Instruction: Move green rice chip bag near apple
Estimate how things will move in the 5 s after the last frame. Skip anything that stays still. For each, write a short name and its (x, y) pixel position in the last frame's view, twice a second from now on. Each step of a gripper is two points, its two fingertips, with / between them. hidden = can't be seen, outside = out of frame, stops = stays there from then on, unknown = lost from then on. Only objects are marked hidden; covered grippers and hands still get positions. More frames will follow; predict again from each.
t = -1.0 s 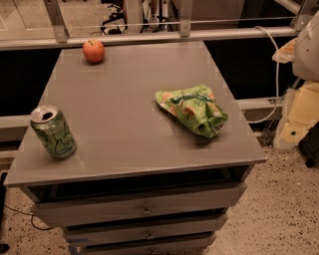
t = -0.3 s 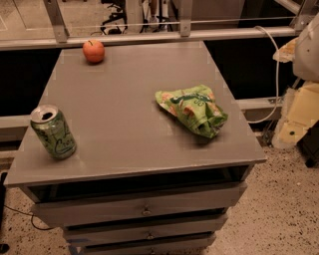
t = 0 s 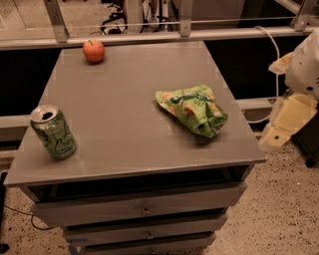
green rice chip bag: (193, 110) (193, 110) (193, 110) (193, 108) (191, 104) (191, 96) (193, 82) (194, 79) (192, 63) (179, 41) (162, 29)
robot gripper with yellow fingers: (265, 146)/(270, 69) (222, 139)/(240, 73) (198, 133)/(221, 76) (185, 129)/(209, 81) (184, 121)/(203, 85) (187, 108)/(201, 82) (196, 85)/(207, 66) (196, 82)/(207, 63) (192, 65)/(204, 48) (179, 42)/(192, 27) (162, 30)/(174, 16)

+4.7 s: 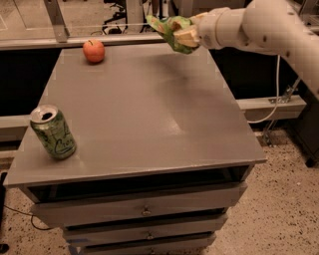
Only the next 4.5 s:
green rice chip bag: (175, 34) (155, 27) (142, 29) (134, 35) (130, 42) (128, 44) (127, 46) (126, 47) stops
robot gripper with yellow fingers: (175, 35)/(188, 20) (155, 27)/(167, 14) (141, 28)/(153, 16) (133, 34)/(144, 23) (129, 40)/(140, 29) (126, 43)/(137, 32) (123, 46)/(137, 33) (120, 50)/(138, 32) (117, 54)/(138, 32) (125, 55)/(146, 32)

